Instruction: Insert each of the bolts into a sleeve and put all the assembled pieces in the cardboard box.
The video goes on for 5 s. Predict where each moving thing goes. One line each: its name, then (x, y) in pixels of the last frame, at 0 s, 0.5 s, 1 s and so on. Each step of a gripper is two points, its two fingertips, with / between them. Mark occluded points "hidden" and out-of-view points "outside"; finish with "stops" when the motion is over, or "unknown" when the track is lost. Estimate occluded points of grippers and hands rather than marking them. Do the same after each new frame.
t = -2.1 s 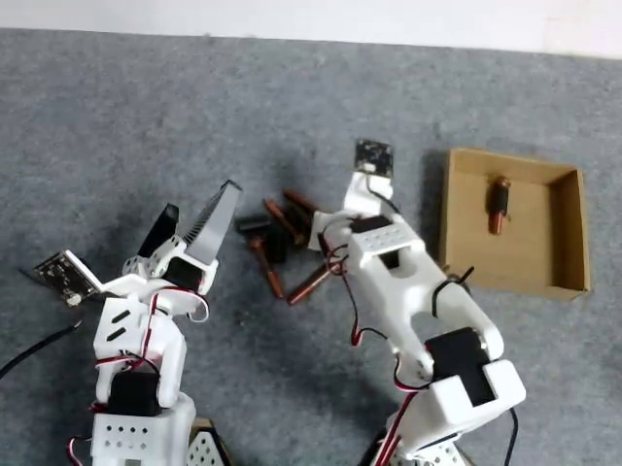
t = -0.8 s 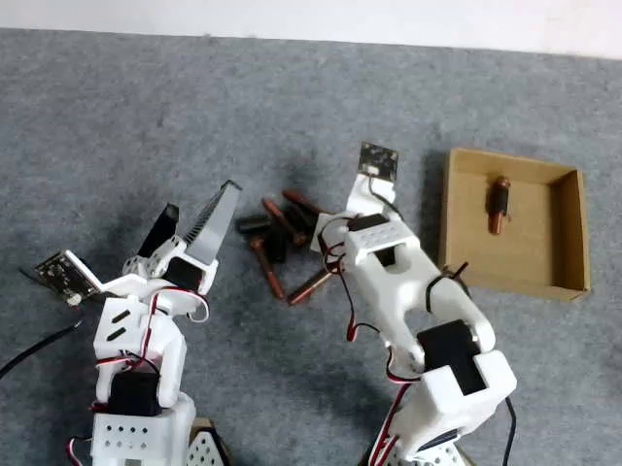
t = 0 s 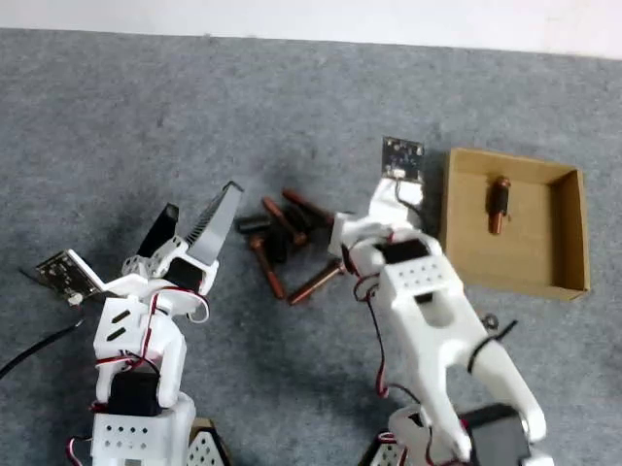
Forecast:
black sleeve: (348, 219) (351, 220) (377, 224) (384, 237) (384, 236) (385, 236) (393, 234) (396, 236) stops
left gripper: (172, 205)/(234, 183) (172, 206)/(234, 184) (188, 222)/(223, 209) (226, 234)/(265, 233) (246, 226)/(291, 226) (275, 207)/(305, 208) (289, 206)/(297, 230) (299, 204)/(297, 236) (306, 201)/(302, 231) (312, 200)/(305, 227) (313, 202)/(307, 222)
right gripper: (340, 222)/(360, 221) (342, 223)/(362, 221) (366, 224)/(387, 222) (372, 236)/(394, 234) (372, 234)/(394, 232) (374, 234)/(395, 232) (382, 233)/(403, 231) (385, 233)/(406, 232) stops

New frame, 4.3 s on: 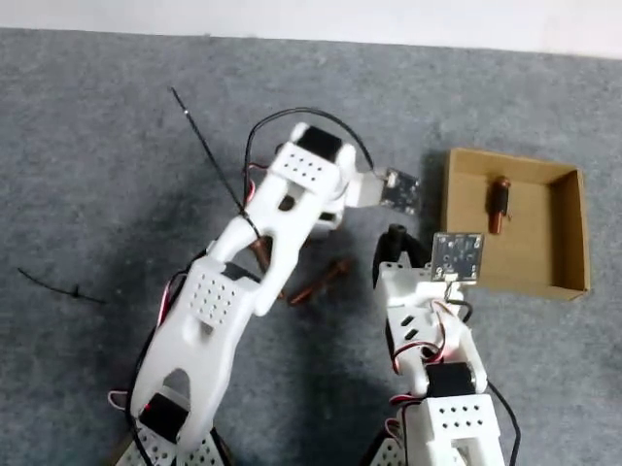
black sleeve: (396, 240) (396, 240) (396, 240) (396, 238) (396, 235) (397, 233) (397, 232) (397, 232) (394, 232) (362, 230) (326, 223)
left gripper: (311, 199)/(304, 228) (312, 201)/(306, 224) (314, 203)/(308, 220) (315, 196)/(313, 209) (316, 175)/(323, 186) (316, 154)/(328, 163) (313, 131)/(328, 138) (299, 141)/(315, 148) (285, 155)/(301, 161) (269, 156)/(287, 158) (266, 150)/(289, 147)
right gripper: (384, 237)/(405, 236) (384, 237)/(405, 236) (384, 237)/(405, 236) (384, 236)/(405, 235) (385, 233)/(406, 231) (385, 231)/(406, 229) (385, 230)/(406, 229) (385, 230)/(406, 229) (382, 230)/(403, 229) (350, 230)/(372, 225) (315, 224)/(336, 214)

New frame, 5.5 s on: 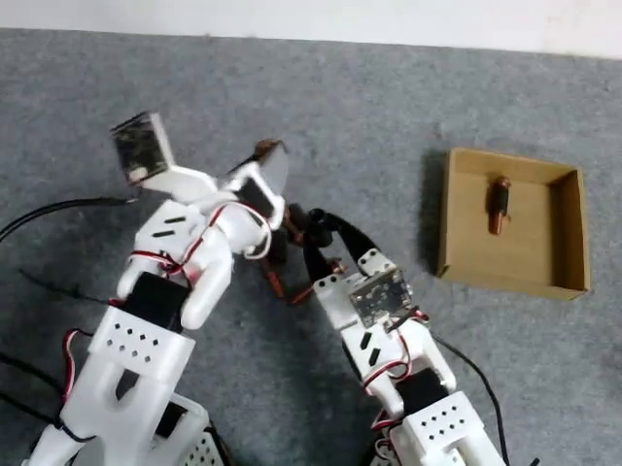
black sleeve: (320, 227) (314, 234) (313, 235) (313, 237) (311, 239) (312, 240) (311, 239) (346, 227) (422, 216) (472, 197) (503, 182)
copper bolt: (277, 175) (282, 186) (286, 193) (290, 199) (299, 214) (310, 238) (315, 245) (348, 229) (423, 217) (472, 197) (503, 182)
left gripper: (264, 153)/(281, 143) (264, 159)/(280, 150) (270, 170)/(286, 162) (275, 181)/(292, 173) (278, 194)/(298, 186) (287, 218)/(307, 217) (281, 221)/(348, 234) (224, 202)/(276, 189) (179, 196)/(228, 171) (168, 217)/(220, 187) (155, 228)/(204, 192)
right gripper: (308, 230)/(329, 217) (302, 236)/(324, 223) (301, 237)/(323, 224) (300, 238)/(322, 224) (298, 239)/(320, 226) (299, 241)/(322, 229) (299, 241)/(321, 228) (333, 226)/(355, 216) (410, 211)/(433, 208) (461, 192)/(483, 192) (493, 184)/(514, 186)

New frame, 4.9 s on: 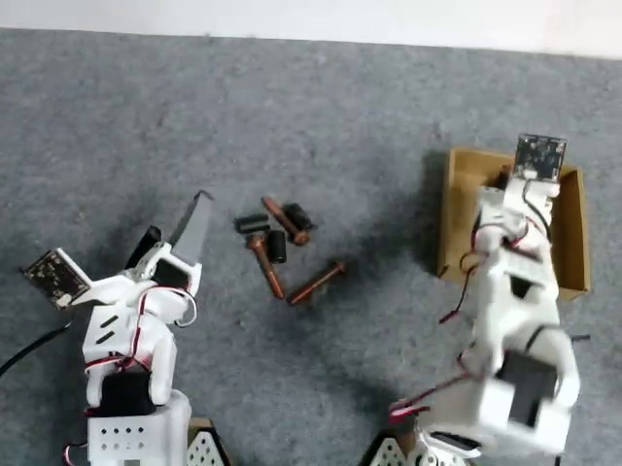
black sleeve: (503, 182) hidden hidden (491, 206) stops
copper bolt: (503, 182) hidden hidden (490, 214) stops
left gripper: (155, 228)/(204, 192) (155, 228)/(204, 192) (155, 228)/(204, 192) (146, 229)/(194, 191) stops
right gripper: (494, 181)/(514, 183) (488, 199)/(511, 201) (463, 182)/(503, 183) (337, 236)/(373, 221) (285, 248)/(320, 233) (258, 249)/(293, 238) (261, 250)/(291, 242) (266, 251)/(291, 244) (268, 249)/(290, 243) (270, 246)/(290, 241) (276, 243)/(295, 238)

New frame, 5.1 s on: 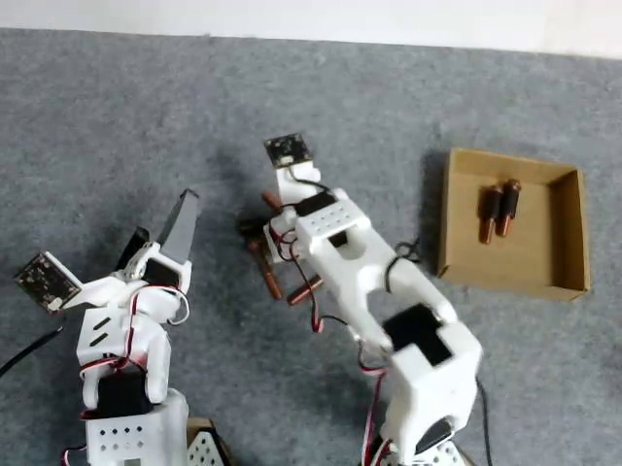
copper bolt: (264, 269) (264, 269) (264, 269) (262, 270) (257, 273) (253, 275) (241, 275) (209, 232) (205, 217) (208, 210) (213, 208)
left gripper: (144, 229)/(191, 190) (194, 245)/(248, 220) (219, 263)/(261, 248) (232, 271)/(265, 262) (237, 271)/(262, 266) (241, 272)/(260, 270) (232, 272)/(249, 270) (204, 238)/(220, 230) (201, 221)/(216, 213) (205, 212)/(220, 203) (209, 210)/(225, 201)
right gripper: (277, 243)/(296, 238) (322, 234)/(341, 229) (328, 233)/(347, 228) (331, 234)/(350, 229) (331, 235)/(350, 230) (331, 237)/(351, 232) (331, 236)/(351, 231) (312, 249)/(331, 240) (284, 262)/(302, 250) (261, 271)/(278, 258) (260, 271)/(278, 259)

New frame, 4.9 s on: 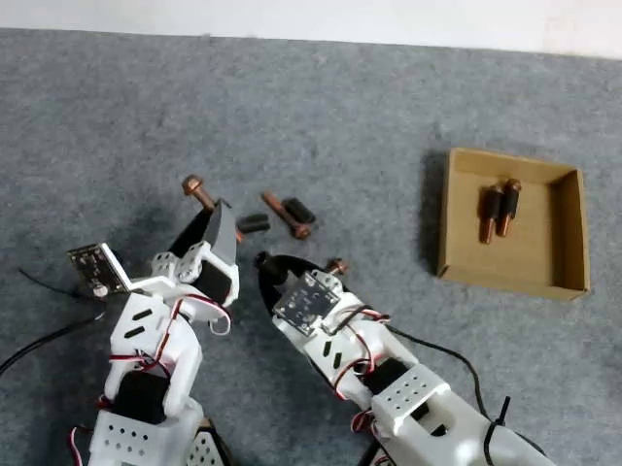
black sleeve: (270, 268) (270, 268) (270, 263) (269, 258) (270, 259) (270, 260) (271, 262) (277, 261) (302, 248) (393, 218) hidden
copper bolt: (211, 207) (220, 214) (223, 209) (226, 205) (240, 219) (260, 249) (275, 267) (283, 266) (309, 252) (395, 221) (487, 191)
left gripper: (208, 209)/(224, 200) (215, 215)/(230, 207) (218, 210)/(234, 202) (221, 206)/(238, 198) (233, 219)/(251, 214) (239, 244)/(278, 239) (237, 255)/(304, 256) (212, 244)/(296, 242) (172, 228)/(241, 201) (154, 206)/(183, 193) (150, 198)/(158, 199)
right gripper: (260, 271)/(278, 259) (260, 271)/(278, 259) (259, 267)/(278, 254) (259, 263)/(278, 249) (259, 265)/(279, 250) (259, 267)/(278, 252) (261, 267)/(279, 251) (266, 263)/(285, 248) (290, 248)/(310, 234) (380, 217)/(402, 212) (475, 192)/(497, 194)

